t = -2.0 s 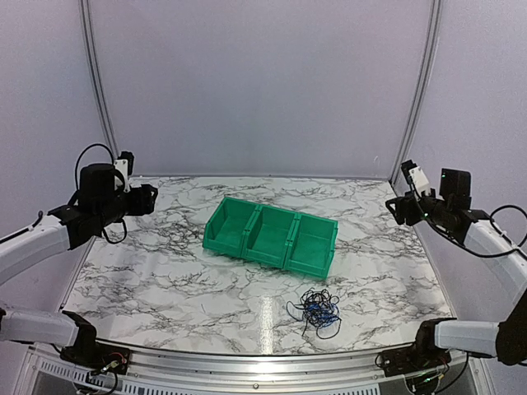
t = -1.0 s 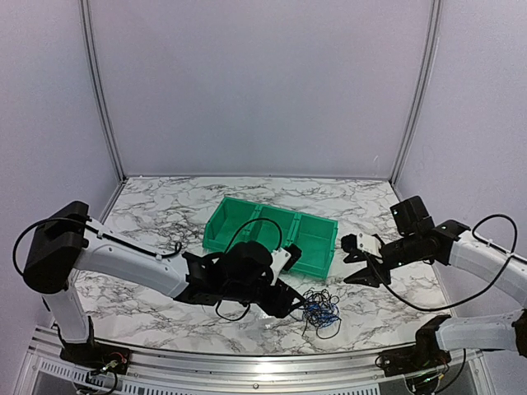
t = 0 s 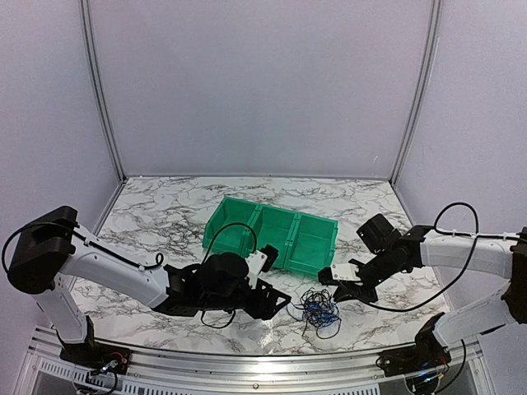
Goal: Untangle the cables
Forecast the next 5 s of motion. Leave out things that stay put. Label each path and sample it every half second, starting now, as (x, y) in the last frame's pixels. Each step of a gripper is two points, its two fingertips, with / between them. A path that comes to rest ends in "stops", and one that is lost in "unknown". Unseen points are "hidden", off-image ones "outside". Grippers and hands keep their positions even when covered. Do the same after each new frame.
short black cable: (318, 306) (294, 308) (277, 303) (282, 298) (284, 296) (285, 295) (293, 265) (301, 217) (311, 182) (355, 96) (350, 124)
medium black cable: (315, 310) (292, 312) (273, 307) (278, 305) (279, 303) (280, 303) (281, 303) (279, 304) stops
long black cable: (317, 312) (294, 314) (276, 309) (281, 307) stops
blue cable tangle: (320, 312) (297, 316) (277, 310) (281, 307) stops
robot's left gripper: (270, 288)/(289, 300) (223, 277)/(249, 288) (242, 283)/(269, 294) (263, 279)/(286, 287) (267, 278)/(292, 285) (272, 277)/(290, 280) (279, 284)/(292, 287) (280, 285)/(288, 287) (278, 286)/(284, 288) (280, 287)/(283, 288) (278, 284)/(291, 289)
robot's right gripper: (335, 300)/(335, 298) (299, 295)/(298, 295) (290, 289)/(290, 289) (293, 280)/(293, 279) (294, 276)/(294, 276) (296, 278)/(296, 278) (300, 234)/(300, 233) (322, 155)/(322, 155) (335, 113)/(335, 112) (375, 50)/(375, 50) (356, 86)/(356, 86)

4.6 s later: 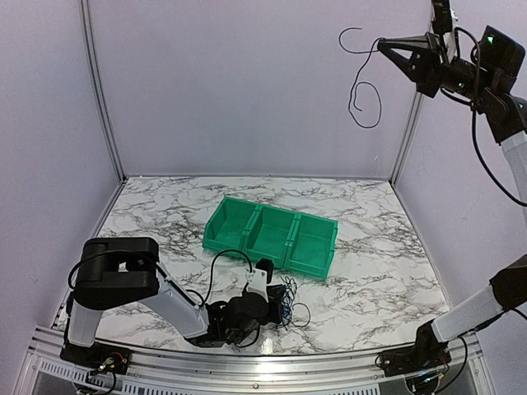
short black cable: (361, 84) (348, 130) (331, 174) (278, 194) (244, 183) (235, 199) (232, 214) (234, 223) stops
robot's left gripper: (280, 287)/(284, 288) (276, 282)/(291, 289) (244, 283)/(263, 296) (158, 167)/(191, 166) (117, 172)/(145, 169) (103, 162)/(131, 157) (102, 162)/(130, 157) (101, 162)/(129, 157) (101, 162)/(129, 157) (137, 165)/(157, 165) (228, 266)/(245, 276)
robot's right gripper: (378, 45)/(378, 45) (354, 96)/(354, 96) (350, 134)/(350, 133) (295, 160)/(295, 159) (260, 140)/(260, 140) (240, 157)/(240, 157) (242, 189)/(242, 189) (238, 224)/(238, 223) (238, 216)/(242, 208) (271, 227)/(274, 218) (306, 271)/(308, 259)

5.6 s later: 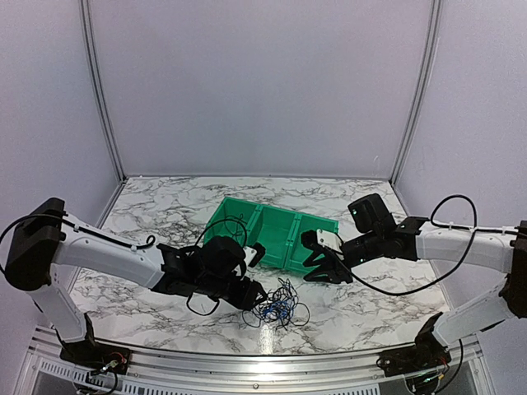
medium black cable: (273, 304) (273, 304) (271, 304) (268, 304) (260, 300) (236, 278) (191, 237) (168, 235) (185, 270) (188, 285) (182, 283)
long black cable: (278, 306) (278, 306) (278, 306) (276, 307) (271, 306) (260, 300) (247, 294) (236, 298) (238, 303) (240, 304) (242, 306)
blue cable tangle: (278, 308) (278, 308) (278, 308) (276, 308) (272, 307) (267, 304) (262, 299) (255, 303) (254, 307) stops
robot's left gripper: (250, 290)/(265, 298) (256, 294)/(260, 296) (250, 298)/(251, 298) (250, 295)/(251, 295) (244, 288)/(245, 289) (200, 243)/(201, 243) (132, 180)/(134, 180) (101, 144)/(102, 144) (172, 251)/(173, 251) (166, 267)/(167, 267) (152, 260)/(153, 260)
robot's right gripper: (306, 278)/(305, 264) (305, 278)/(305, 265) (288, 294)/(287, 277) (267, 300)/(268, 282) (269, 306)/(269, 301) (270, 307)/(270, 306) (268, 307)/(268, 307) (269, 307)/(269, 307) (271, 295)/(270, 278) (223, 295)/(223, 269) (208, 317)/(209, 292)

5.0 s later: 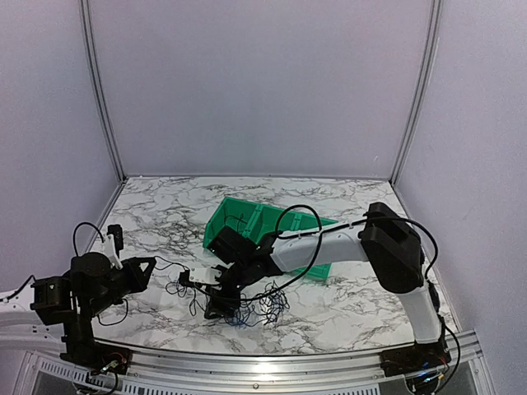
medium black cable: (183, 283) (174, 277) (98, 210) (138, 238) (179, 247) (206, 247) (212, 257) (217, 281) (219, 283) (220, 284) (227, 263)
long black cable: (241, 306) (250, 306) (291, 301) stops
blue cable tangle: (257, 308) (267, 308) (308, 303) stops
robot's left gripper: (153, 261)/(154, 261) (142, 250)/(143, 250) (64, 181)/(65, 181) (105, 208)/(106, 208) (155, 217)/(156, 217) (183, 210)/(184, 210) (180, 207)/(181, 207) (169, 251)/(186, 252) (179, 290)/(193, 293) (198, 292)/(213, 297) (213, 298)/(214, 298)
robot's right gripper: (207, 317)/(209, 292) (225, 310)/(225, 310) (269, 303)/(269, 303) (274, 302)/(273, 284) (253, 267)/(252, 242) (235, 278)/(234, 255) (234, 267)/(234, 267) (238, 275)/(238, 275) (230, 261)/(230, 261) (231, 262)/(231, 262) (240, 211)/(240, 211)

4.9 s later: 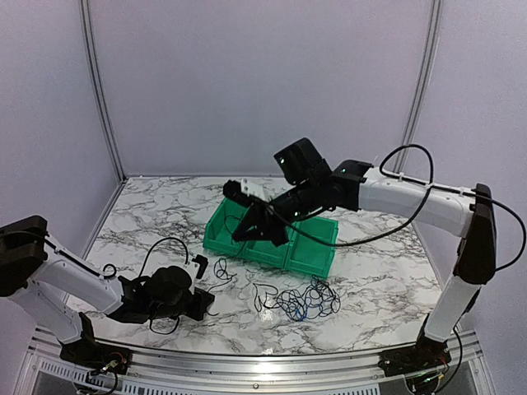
medium black cable: (222, 272) (257, 202) (272, 196) (264, 197) (244, 206) (234, 209) (232, 218) (235, 223) stops
robot's left gripper: (212, 298)/(213, 298) (208, 299)/(209, 299) (204, 299)/(204, 299) (211, 278)/(212, 278) (209, 212)/(210, 212) (208, 215)/(209, 215) (214, 226)/(214, 226) (231, 221)/(232, 221) (222, 219)/(237, 219) (242, 240)/(256, 246) (238, 294)/(252, 297)
robot's right gripper: (235, 237)/(235, 237) (320, 84)/(320, 84) (357, 73)/(357, 73) (331, 102)/(331, 102) (265, 158)/(265, 158) (244, 191)/(252, 183) (270, 154)/(280, 142) (314, 199)/(323, 184) (318, 214)/(326, 198) (314, 237)/(318, 220) (298, 276)/(296, 257)

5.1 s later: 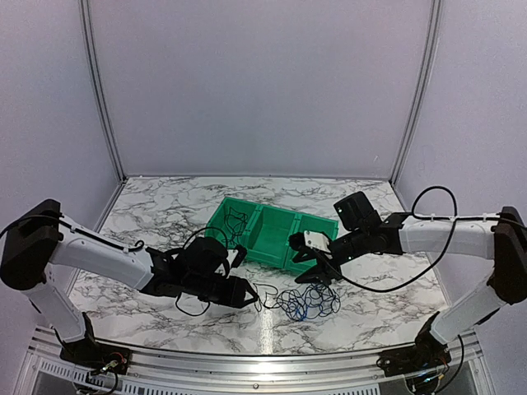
long black cable: (293, 301) (292, 300) (290, 299) (259, 276) (221, 254) (190, 238) (155, 225) (134, 220) (86, 206) (74, 209) (156, 247)
blue cable tangle: (310, 303) (310, 303) (310, 302) (302, 298) (287, 296) (278, 296) (277, 296) (277, 296) (275, 298) (275, 300) (279, 300)
robot's left gripper: (242, 296)/(257, 298) (250, 291)/(264, 291) (253, 280)/(254, 280) (192, 229)/(193, 229) (136, 190)/(137, 190) (92, 162)/(93, 162) (61, 153)/(61, 152) (55, 132)/(56, 131) outside (76, 124)/(77, 124) (141, 182)/(142, 182)
robot's right gripper: (296, 281)/(294, 262) (285, 308)/(280, 288) (281, 303)/(280, 296) (266, 285)/(266, 284) (277, 294)/(277, 290) (275, 292)/(275, 291) (272, 292)/(272, 289) (274, 292)/(274, 289) (276, 289)/(276, 288) (280, 290)/(280, 286) (285, 254)/(285, 237)

